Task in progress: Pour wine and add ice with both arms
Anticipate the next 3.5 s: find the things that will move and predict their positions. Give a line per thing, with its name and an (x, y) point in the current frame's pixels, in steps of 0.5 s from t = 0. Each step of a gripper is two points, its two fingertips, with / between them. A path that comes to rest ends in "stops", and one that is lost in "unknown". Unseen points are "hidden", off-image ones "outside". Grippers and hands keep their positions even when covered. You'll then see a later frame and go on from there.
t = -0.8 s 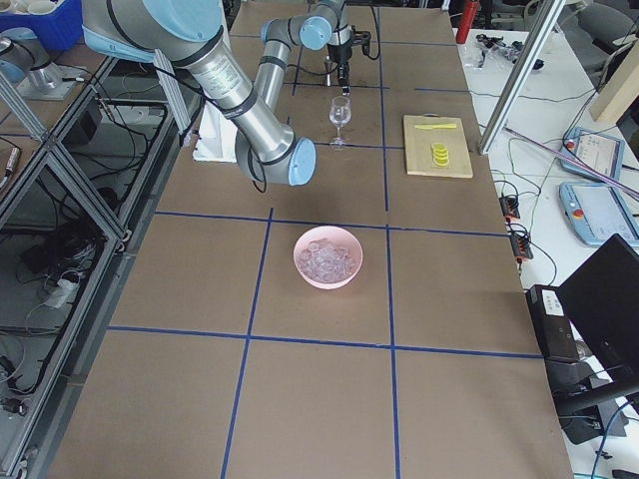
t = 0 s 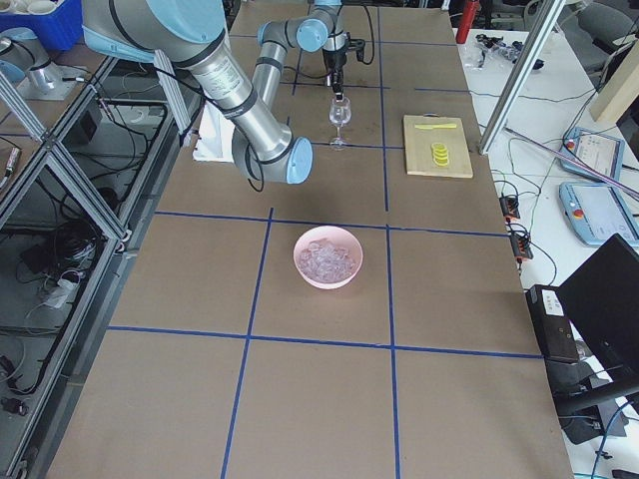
clear ice cube: (339, 100) (339, 115) hidden hidden hidden (339, 121) stops
robot's right gripper: (340, 97)/(339, 101) (340, 90)/(338, 102) (348, 91)/(349, 106) (371, 126)/(378, 143) (377, 199)/(391, 222) (343, 281)/(353, 312) (321, 305)/(325, 339) (321, 308)/(324, 343)

